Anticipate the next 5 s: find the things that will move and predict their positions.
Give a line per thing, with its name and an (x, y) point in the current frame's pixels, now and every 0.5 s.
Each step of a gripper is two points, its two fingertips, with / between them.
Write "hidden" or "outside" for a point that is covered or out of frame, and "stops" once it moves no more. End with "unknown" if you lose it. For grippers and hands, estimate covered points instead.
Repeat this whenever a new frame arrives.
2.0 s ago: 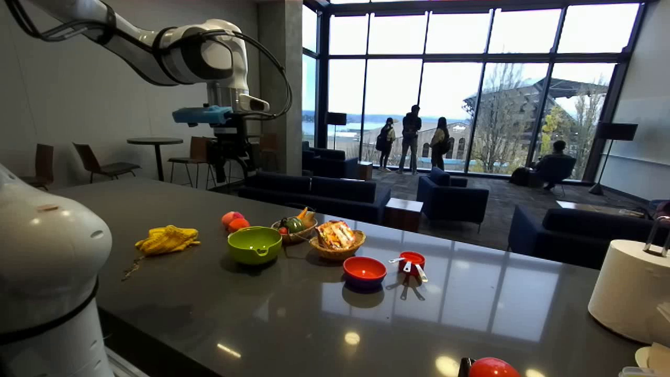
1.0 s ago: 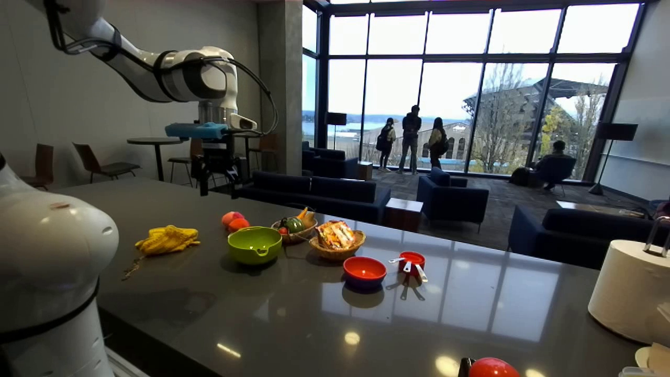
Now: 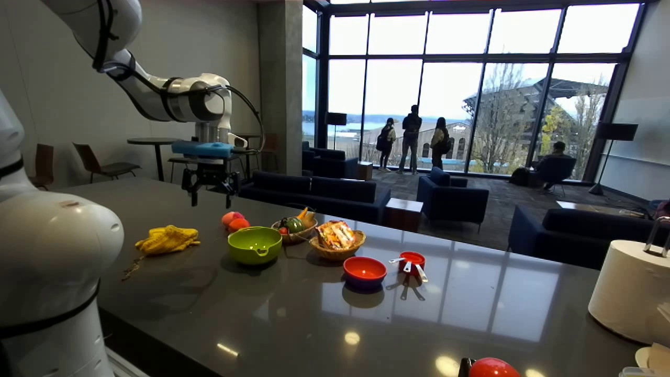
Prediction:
gripper: (227, 209)/(196, 207) (234, 210)/(206, 209) (231, 216)/(205, 214) (219, 220)/(194, 218) (205, 222)/(180, 219) (189, 221)/(164, 217) (180, 222)/(154, 219) (180, 224)/(155, 221) (184, 232)/(160, 229) (182, 238)/(159, 235) (178, 241)/(155, 237)

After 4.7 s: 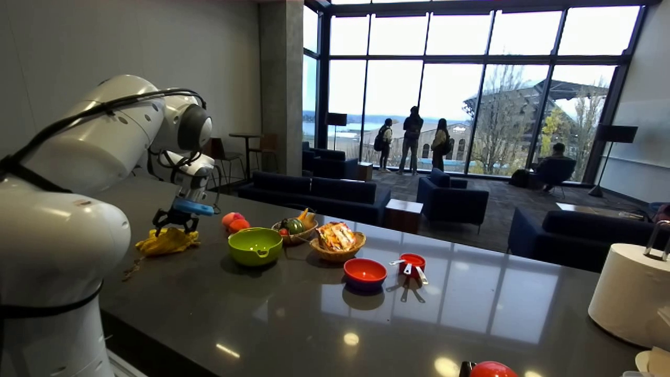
yellow knitted cloth: (167, 240) (167, 241) (165, 242) (166, 242) (176, 244) (197, 246) (211, 249) (209, 244) (207, 237) (205, 228) (203, 229)
gripper: (181, 240)/(158, 236) (177, 242)/(154, 239) (169, 245)/(159, 244) (166, 245)/(164, 245) (181, 249)/(179, 249) (206, 251)/(205, 251) (224, 250)/(222, 250) (212, 239)/(210, 239) (205, 224)/(203, 224) (199, 208)/(197, 208) (191, 202)/(189, 202)

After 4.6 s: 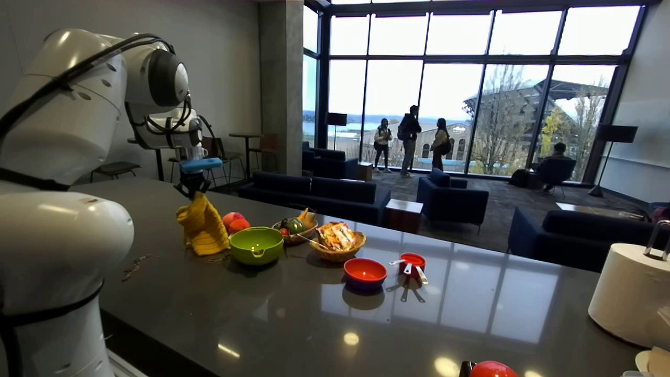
yellow knitted cloth: (204, 226) (203, 229) (202, 232) (203, 239) (204, 242) (204, 243) (205, 243) (205, 243) (200, 243) (184, 240) (168, 236)
gripper: (197, 205)/(195, 206) (190, 203)/(188, 203) (191, 216)/(189, 216) (202, 227)/(188, 226) (206, 234)/(182, 233) (210, 234)/(188, 237) (209, 242)/(189, 246) (205, 244)/(197, 245) (198, 243)/(194, 244) (180, 237)/(176, 237) (166, 228)/(161, 229)

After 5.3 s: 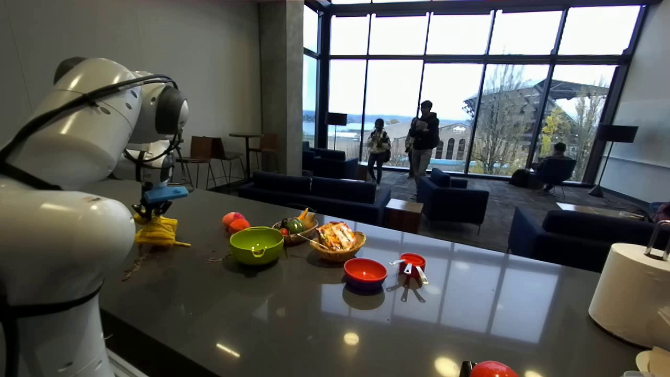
yellow knitted cloth: (156, 232) (148, 239) (141, 246) (135, 253) (146, 263) (176, 273) (209, 282) (227, 288) (245, 295) (258, 291) (267, 275)
brown crumbs: (133, 268) (133, 269) (132, 270) (132, 272) (138, 277) (156, 288) (172, 296) (182, 300) (192, 304) (201, 307) (209, 309)
gripper: (155, 223)/(150, 224) (141, 223)/(137, 224) (129, 233)/(124, 233) (128, 252)/(122, 252) (144, 264)/(138, 264) (176, 274)/(170, 275) (209, 281)/(204, 282) (227, 286)/(221, 287) (245, 291)/(239, 293) (267, 291)/(261, 294) (277, 269)/(272, 271)

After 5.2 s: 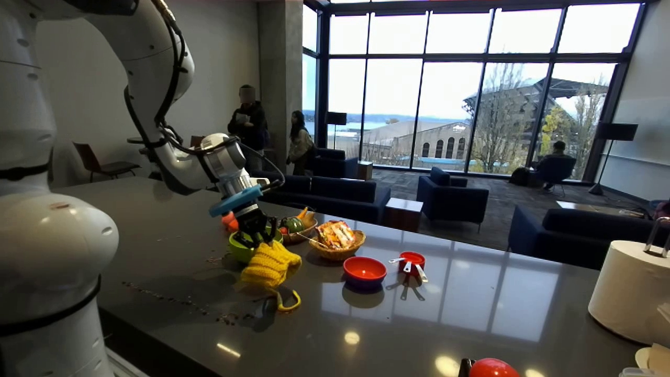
yellow knitted cloth: (270, 268) (257, 256) (242, 260) (239, 270) (241, 283) (250, 300) (271, 316) (285, 328) (283, 309) (278, 284) (259, 263)
brown crumbs: (213, 310) (213, 310) (213, 310) (213, 310) (213, 310) (214, 312) (222, 319) (229, 323) (232, 324) stops
gripper: (273, 256)/(268, 258) (259, 244)/(254, 246) (244, 248)/(239, 250) (241, 259)/(236, 259) (242, 275)/(237, 275) (252, 294)/(246, 294) (275, 310)/(270, 309) (291, 318)/(286, 318) (290, 302)/(285, 302) (281, 270)/(277, 270) (262, 252)/(257, 252)

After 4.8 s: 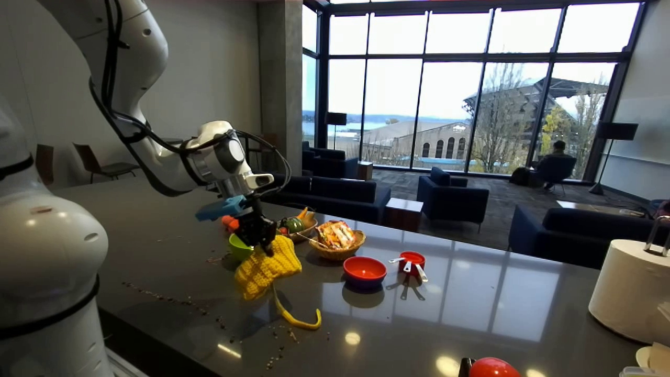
yellow knitted cloth: (268, 269) (244, 255) (221, 246) (205, 241) (188, 237) (178, 245) (173, 263) (176, 273) (189, 273) (209, 264) (222, 254)
gripper: (271, 258)/(267, 259) (245, 245)/(240, 245) (221, 234)/(216, 235) (200, 227)/(195, 228) (187, 222)/(182, 223) (182, 233)/(176, 233) (176, 255)/(170, 254) (179, 268)/(173, 267) (193, 270)/(188, 270) (217, 260)/(212, 260) (228, 251)/(224, 251)

